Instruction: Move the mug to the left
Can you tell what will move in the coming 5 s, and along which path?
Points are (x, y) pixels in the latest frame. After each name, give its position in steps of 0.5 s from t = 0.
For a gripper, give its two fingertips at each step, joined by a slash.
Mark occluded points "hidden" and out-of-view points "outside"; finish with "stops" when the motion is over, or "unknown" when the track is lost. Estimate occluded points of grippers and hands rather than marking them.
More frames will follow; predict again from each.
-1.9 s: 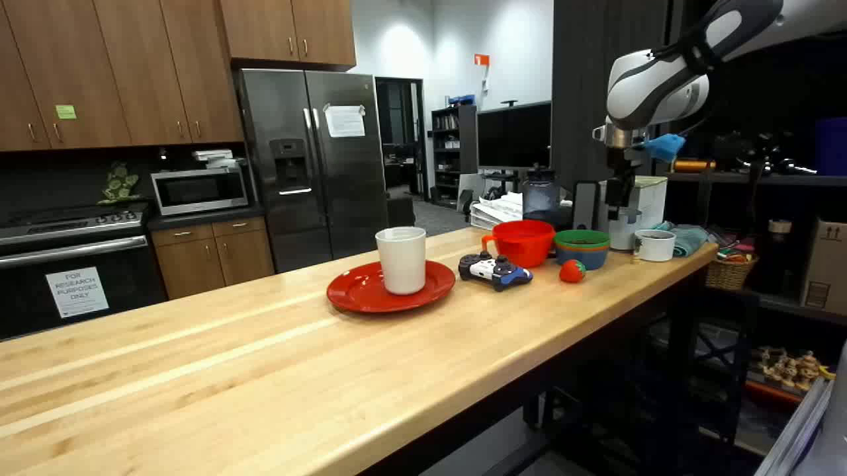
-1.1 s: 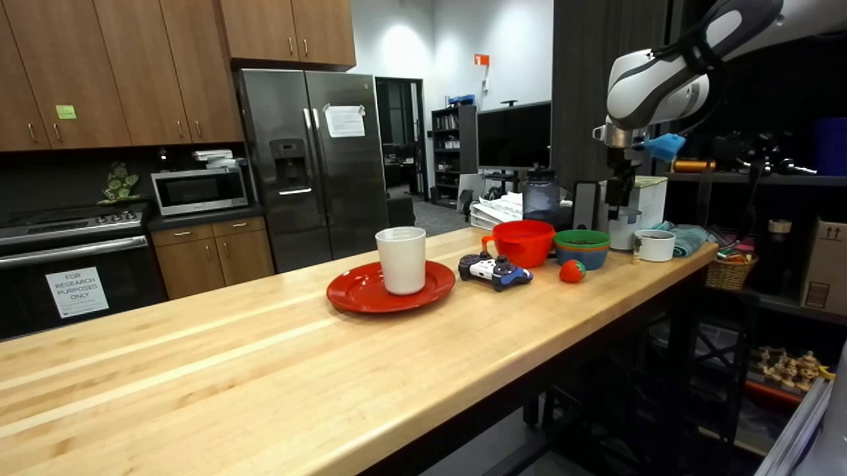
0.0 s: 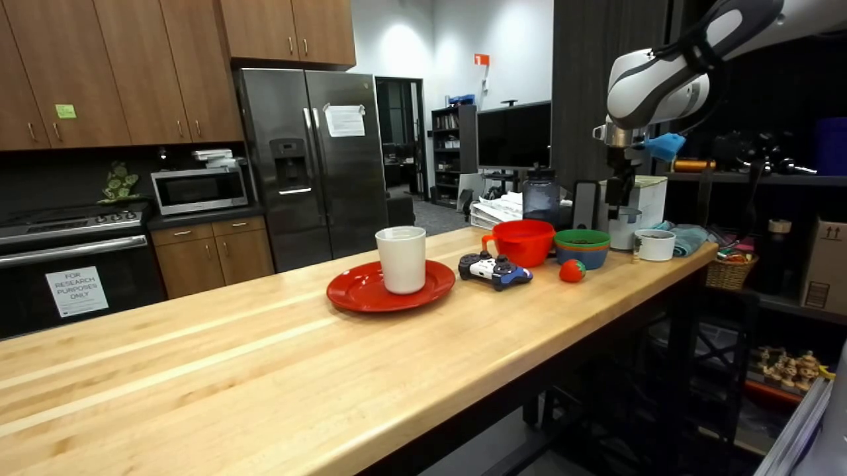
tall white mug: (623, 231) (623, 231) (623, 231) (623, 231) (623, 231) (624, 231) (629, 230) (626, 223) (610, 192) (602, 173) (598, 161)
gripper: (623, 206)/(613, 218) (623, 206)/(613, 218) (622, 206)/(612, 219) (623, 206)/(613, 218) (631, 216)/(622, 228) (630, 226)/(625, 233) (627, 228)/(626, 229) (623, 221)/(623, 222) (608, 191)/(607, 192) (594, 166)/(593, 167) (599, 158)/(598, 159)

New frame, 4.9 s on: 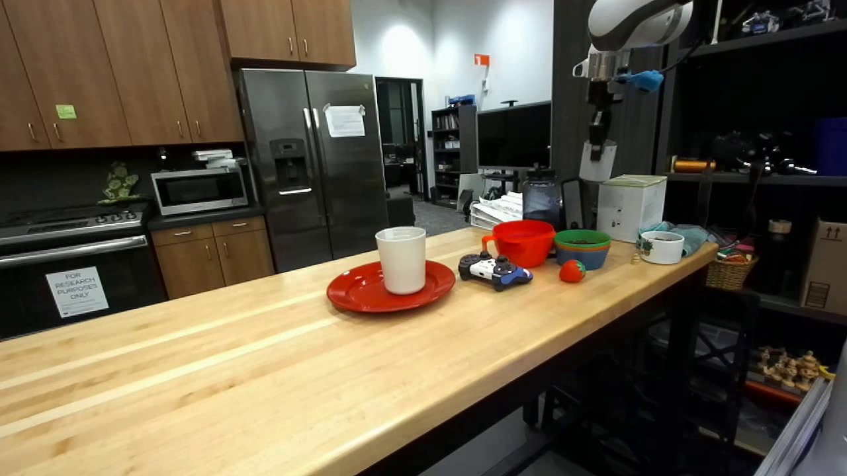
tall white mug: (597, 161) (601, 159) (573, 161) (543, 163) (519, 185) (500, 225) (487, 257) (489, 256) (503, 247) (525, 247) (532, 262)
gripper: (596, 159)/(596, 160) (602, 154)/(602, 154) (583, 152)/(583, 151) (551, 156)/(552, 156) (531, 167)/(533, 166) (514, 218)/(516, 218) (495, 258)/(497, 259) (500, 259)/(502, 260) (506, 237)/(508, 238) (541, 242)/(544, 242) (546, 251)/(549, 251)

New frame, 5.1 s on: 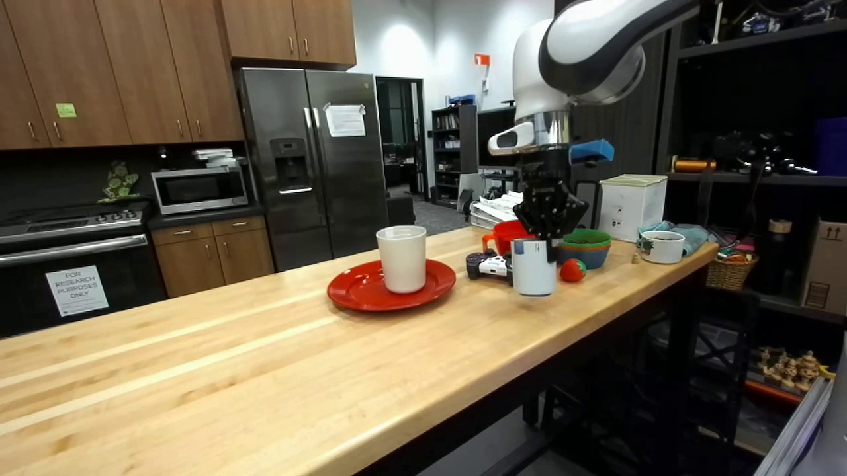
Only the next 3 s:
tall white mug: (533, 267) (527, 277) (517, 272) stops
gripper: (548, 261)/(551, 262) (541, 274)/(543, 275) (530, 270)/(533, 272) (519, 253)/(535, 261) (499, 206)/(526, 221) (518, 172)/(531, 188) (564, 166)/(566, 182)

